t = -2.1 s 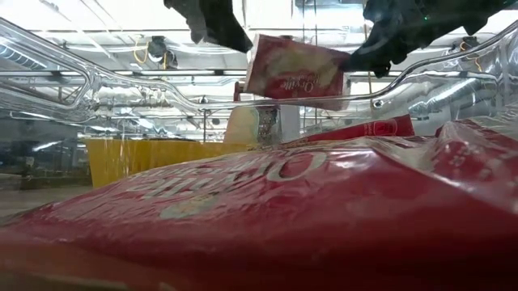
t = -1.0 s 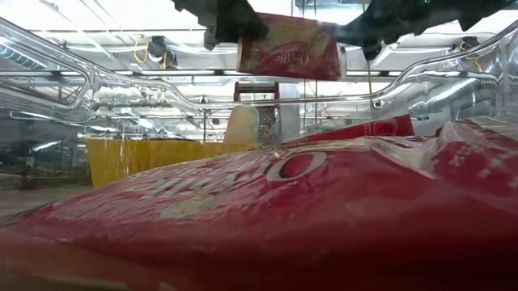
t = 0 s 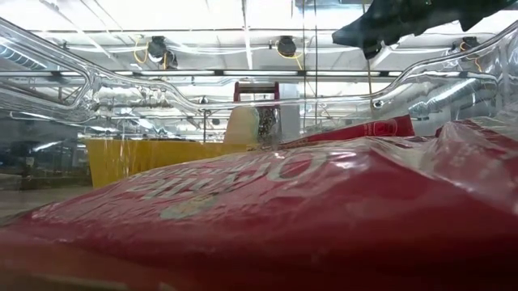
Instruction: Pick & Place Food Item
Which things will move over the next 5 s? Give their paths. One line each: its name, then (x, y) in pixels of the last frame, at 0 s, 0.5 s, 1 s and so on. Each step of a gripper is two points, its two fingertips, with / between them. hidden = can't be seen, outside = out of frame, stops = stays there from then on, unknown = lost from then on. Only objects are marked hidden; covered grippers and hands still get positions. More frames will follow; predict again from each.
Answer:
red popcorn packet: hidden hidden (362, 42) (290, 84) (255, 97) (303, 81) (174, 129) (220, 152) (247, 166) stops
robot's left gripper: outside outside outside (163, 32)/(173, 4) (155, 58)/outside outside (100, 51)/outside (159, 26)/outside outside (198, 93)/(200, 66) (173, 139)/(187, 120)
robot's right gripper: (334, 38)/(333, 39) (334, 37)/(333, 38) (331, 28)/(331, 29) (331, 29)/(331, 30) (332, 30)/(331, 31) (332, 33)/(332, 34) (332, 33)/(332, 34) (332, 33)/(332, 34) (342, 33)/(341, 34) (346, 63)/(346, 64) (346, 70)/(346, 71)

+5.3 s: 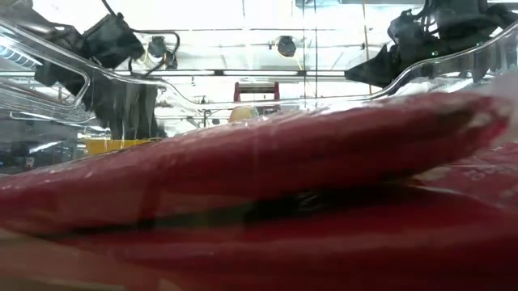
red popcorn packet: (247, 166) (247, 166) (247, 166) (247, 166) (247, 166) (248, 165) (256, 169) (265, 175) stops
robot's left gripper: (162, 161)/(172, 146) (157, 186)/(170, 183) (160, 192)/(171, 192) (188, 167)/(190, 166) (205, 135)/(206, 133) (192, 145)/(193, 141) (176, 201)/(177, 195) (198, 194)/(200, 189) (196, 194)/(198, 193) (225, 136)/(226, 134) (261, 63)/(261, 59)
robot's right gripper: (346, 74)/(346, 75) (348, 78)/(348, 79) (352, 82)/(352, 82) (351, 78)/(351, 79) (340, 72)/(341, 79) (339, 72)/(340, 79) (339, 71)/(340, 78) (339, 71)/(340, 78) (339, 71)/(340, 78) (313, 83)/(312, 84) (273, 76)/(270, 65)

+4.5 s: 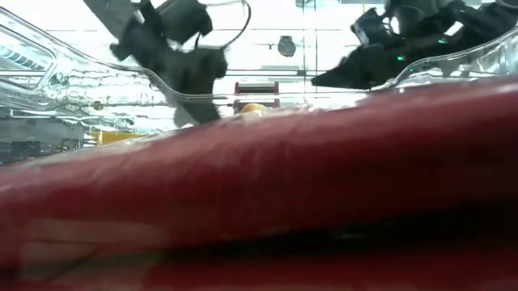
small dark item with blue end: hidden (249, 61) (251, 59) (251, 57) (250, 52) (249, 47) (248, 45) (248, 43) (248, 43) (248, 45) (248, 49)
robot's left gripper: (225, 136)/(226, 134) (261, 63)/(261, 59) (262, 62)/(263, 58) (263, 59)/(263, 55) (264, 50)/(264, 45) (264, 45)/(264, 40) (263, 44)/(263, 39) (264, 40)/(263, 35) (264, 43)/(264, 37) (264, 44)/(264, 38) (271, 45)/(270, 16)
robot's right gripper: (313, 83)/(312, 84) (273, 76)/(270, 65) (262, 58)/(260, 47) (262, 55)/(260, 51) (263, 57)/(261, 51) (264, 56)/(260, 49) (263, 53)/(261, 49) (262, 42)/(260, 37) (259, 38)/(256, 31) (259, 42)/(257, 39) (260, 46)/(258, 43)

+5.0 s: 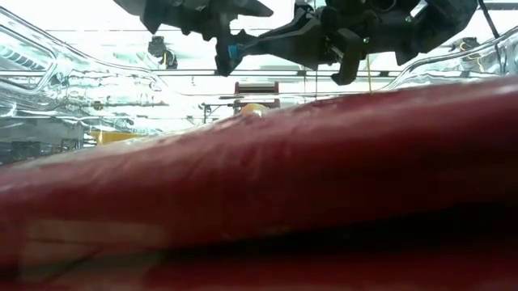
small dark item with blue end: (248, 49) (288, 50) hidden hidden hidden hidden hidden hidden hidden hidden hidden
robot's left gripper: (271, 45)/(270, 16) (260, 55)/(260, 28) (256, 71)/(260, 49) (256, 70)/(261, 48) (240, 93)/(248, 78) (217, 133)/(225, 126) (174, 173)/(185, 172) (175, 175)/(184, 176) (175, 189)/(185, 190) (181, 186)/(184, 187) (226, 119)/(228, 115)
robot's right gripper: (260, 46)/(258, 43) (299, 41)/(294, 43) (355, 86)/(347, 90) (366, 106)/(350, 114) (354, 80)/(335, 93) (338, 57)/(326, 69) (333, 63)/(323, 73) (333, 63)/(323, 72) (333, 61)/(323, 71) (329, 65)/(321, 74) (317, 80)/(311, 76)

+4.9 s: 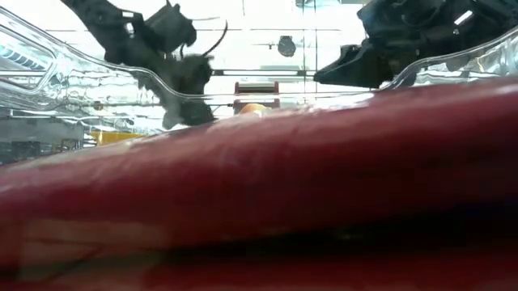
small beige and black item: hidden (251, 62) (248, 62) (252, 63) (287, 65) (322, 67) (342, 68) hidden hidden hidden hidden
robot's left gripper: (216, 133)/(218, 130) (250, 70)/(251, 64) (248, 71)/(248, 64) (247, 68)/(247, 60) (243, 54)/(243, 40) (226, 74)/(230, 62) (224, 79)/(229, 69) (223, 79)/(228, 69) (217, 88)/(223, 78) (190, 154)/(200, 151) (186, 197)/(197, 198)
robot's right gripper: (320, 79)/(314, 78) (281, 83)/(276, 70) (246, 75)/(244, 60) (244, 70)/(244, 65) (248, 75)/(247, 71) (302, 66)/(298, 67) (359, 94)/(352, 99) (370, 107)/(357, 115) (349, 79)/(329, 98) (323, 59)/(312, 71) (322, 64)/(311, 74)

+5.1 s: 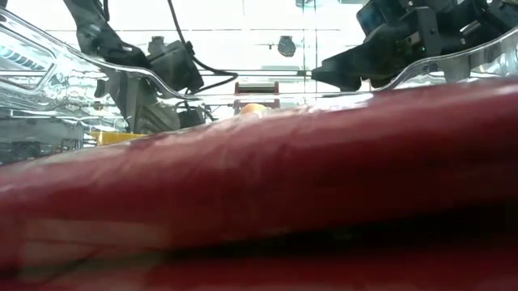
small white item: hidden hidden (238, 57) (240, 55) (240, 51) (240, 51) (250, 66) hidden hidden hidden hidden
robot's left gripper: (185, 198)/(196, 199) (193, 184)/(196, 183) (240, 68)/(240, 59) (245, 69)/(245, 57) (247, 57)/(246, 44) (246, 56)/(246, 43) (244, 64)/(244, 41) (229, 116)/(238, 100) (227, 137)/(237, 123) (195, 161)/(211, 153) (196, 190)/(215, 184)
robot's right gripper: (321, 64)/(311, 74) (318, 68)/(310, 77) (312, 77)/(306, 74) (266, 63)/(262, 55) (236, 58)/(233, 50) (235, 53)/(234, 50) (263, 51)/(259, 50) (359, 99)/(348, 103) (364, 106)/(337, 118) (328, 87)/(310, 95) (322, 80)/(305, 88)

